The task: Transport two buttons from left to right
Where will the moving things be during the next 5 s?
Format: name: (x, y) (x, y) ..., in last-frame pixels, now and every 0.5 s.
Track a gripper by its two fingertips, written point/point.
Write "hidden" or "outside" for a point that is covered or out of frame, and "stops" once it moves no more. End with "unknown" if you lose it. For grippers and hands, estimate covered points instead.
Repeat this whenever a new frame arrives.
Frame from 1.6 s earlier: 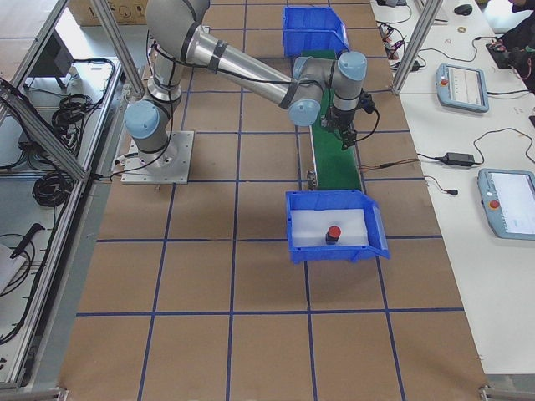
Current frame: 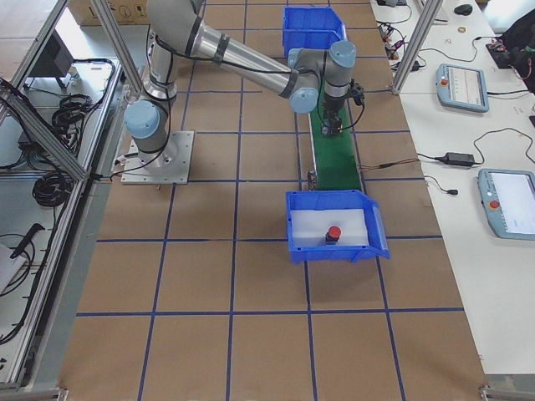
yellow-capped push button: (331, 127) (332, 130) (334, 135) (338, 152) (342, 183) (341, 202) (335, 210) (329, 218) stops
robot's right gripper: (327, 119)/(332, 135) (325, 123)/(330, 138) (326, 131)/(329, 140) (334, 146)/(336, 153) (341, 179)/(343, 187) (328, 210)/(330, 219) (321, 216)/(323, 225) (321, 214)/(324, 229) (317, 185)/(323, 209) (300, 124)/(309, 146) (295, 78)/(301, 95)

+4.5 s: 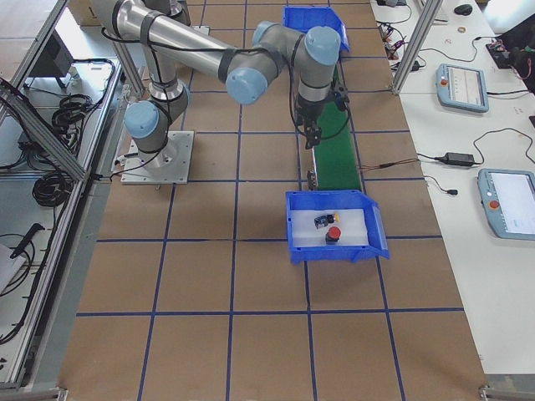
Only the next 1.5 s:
robot's right gripper: (300, 122)/(308, 143) (295, 76)/(301, 94) (291, 59)/(296, 76) (292, 59)/(296, 75)

